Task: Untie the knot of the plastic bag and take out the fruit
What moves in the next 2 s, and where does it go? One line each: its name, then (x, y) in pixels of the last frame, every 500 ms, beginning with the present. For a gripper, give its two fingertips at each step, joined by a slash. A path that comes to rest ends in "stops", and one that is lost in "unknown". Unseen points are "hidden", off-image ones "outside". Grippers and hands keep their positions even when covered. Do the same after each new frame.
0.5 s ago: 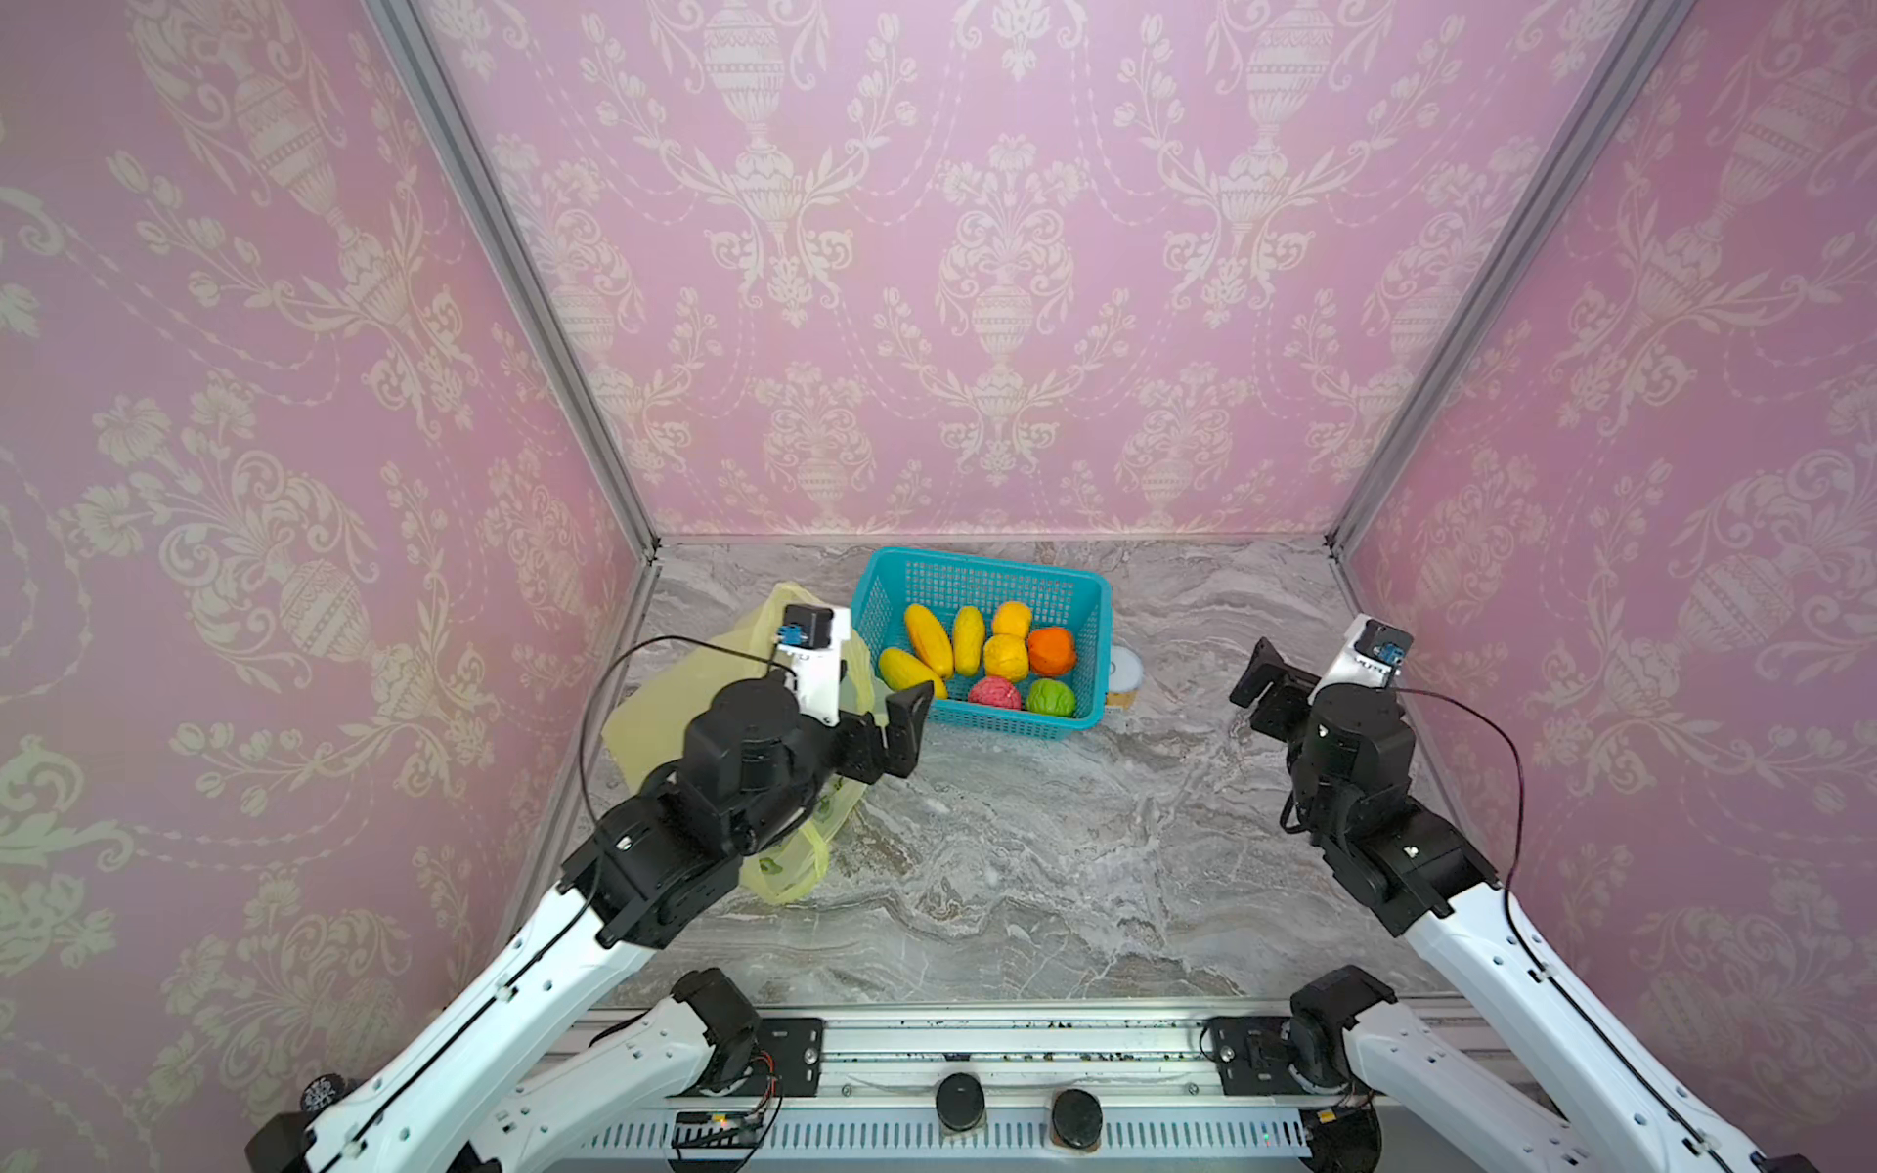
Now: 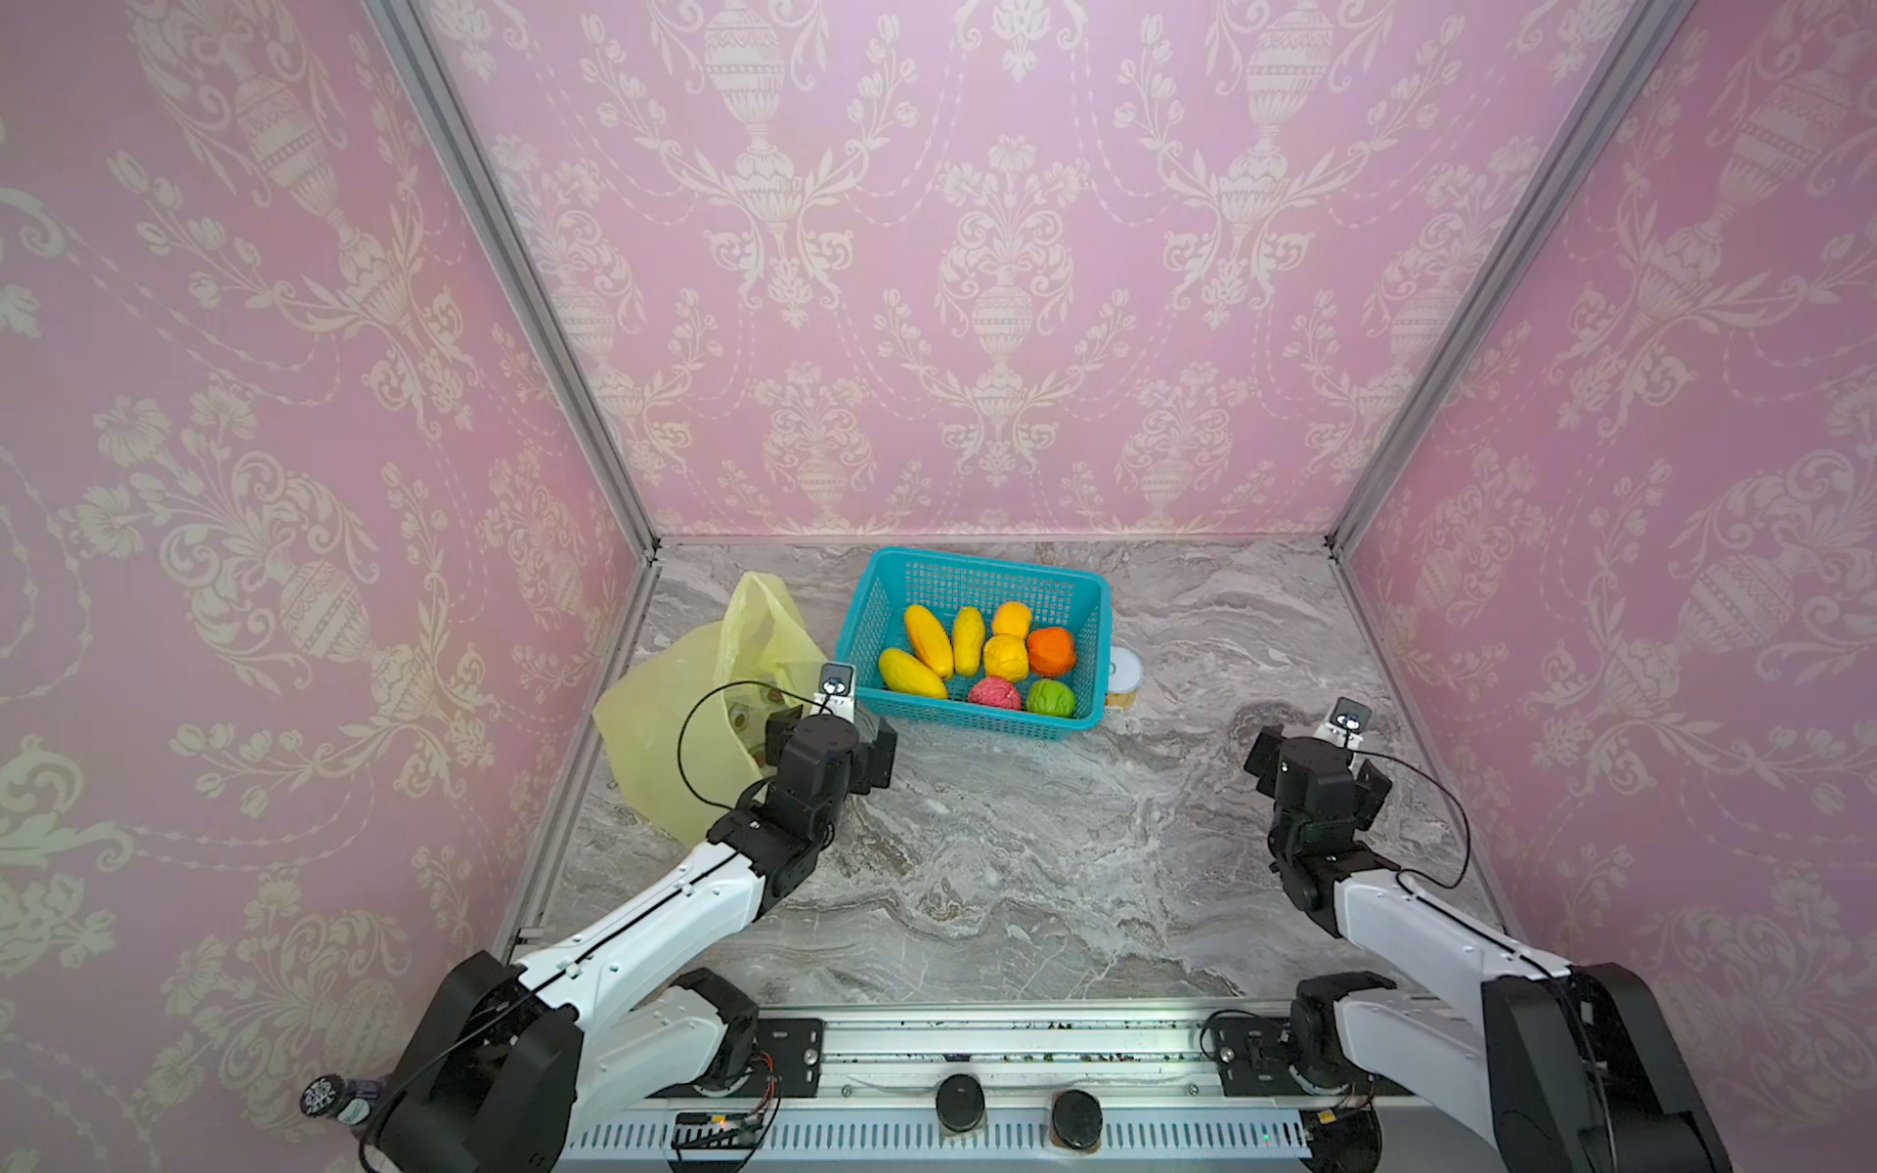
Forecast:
yellow plastic bag: (713, 716) (686, 694) (677, 677) (672, 666) (669, 660)
robot's left gripper: (804, 711)/(882, 723) (772, 717)/(841, 735) (718, 698)/(791, 698) stops
robot's right gripper: (1280, 729)/(1359, 762) (1248, 706)/(1323, 730) (1230, 687)/(1305, 704) (1215, 698)/(1288, 707) (1208, 690)/(1279, 697)

